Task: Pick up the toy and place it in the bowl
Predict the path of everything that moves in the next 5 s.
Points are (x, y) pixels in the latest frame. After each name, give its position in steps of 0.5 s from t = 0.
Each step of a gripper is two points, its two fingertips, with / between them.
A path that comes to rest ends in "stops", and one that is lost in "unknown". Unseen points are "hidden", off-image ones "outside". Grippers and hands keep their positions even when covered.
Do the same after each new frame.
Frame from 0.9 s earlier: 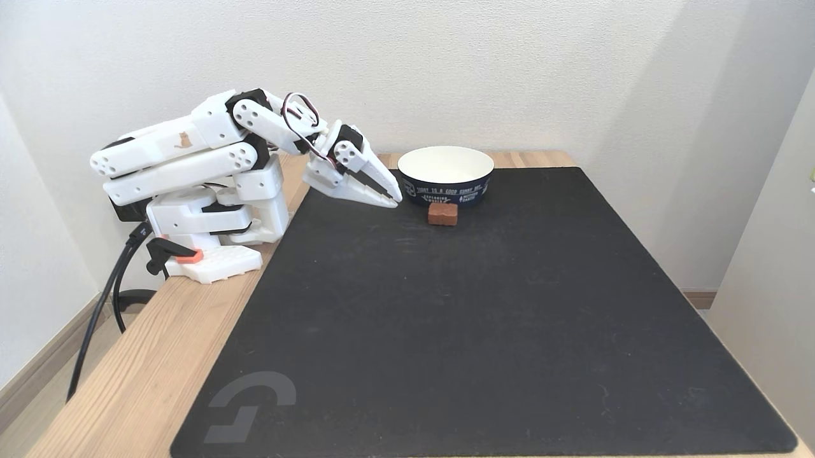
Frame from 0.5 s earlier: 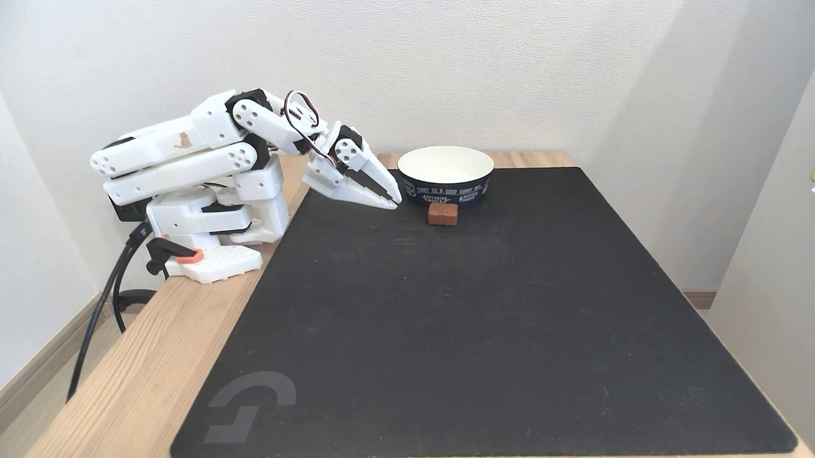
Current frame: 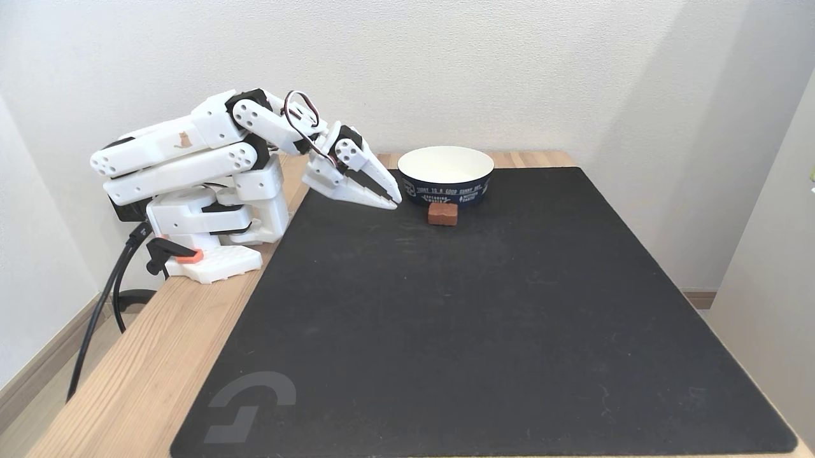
brown toy block: (443, 214) (443, 214) (443, 214) (443, 214) (443, 214) (443, 214) (443, 214) (444, 214) (452, 190) (462, 161) (463, 160)
white robot gripper: (395, 206)/(400, 201) (395, 206)/(400, 201) (395, 209)/(427, 162) (385, 205)/(438, 182) (406, 197)/(461, 190) (419, 210)/(472, 207) (424, 217)/(476, 213) (427, 217)/(466, 216) (438, 195)/(471, 189) (450, 169)/(480, 156) (455, 163)/(478, 149)

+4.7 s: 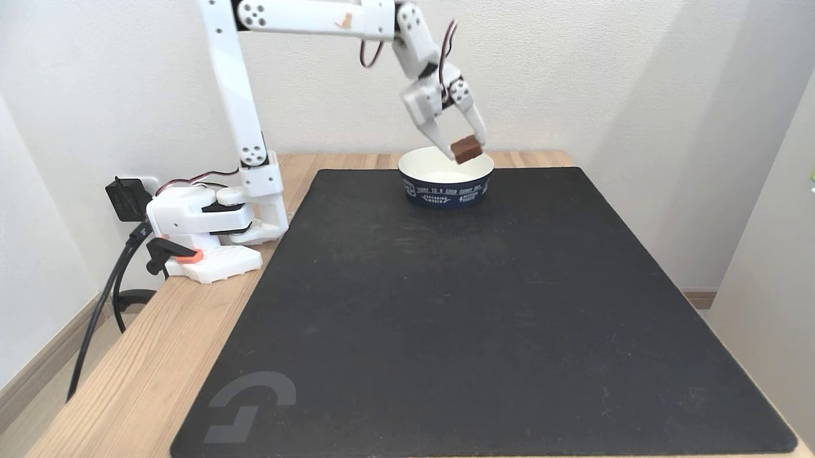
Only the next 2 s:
brown toy block: (466, 149) (461, 168) (458, 179) stops
white robot gripper: (455, 159)/(484, 142) (455, 165)/(474, 153) (444, 175)/(458, 164) (419, 189)/(432, 178) (393, 202)/(406, 191)

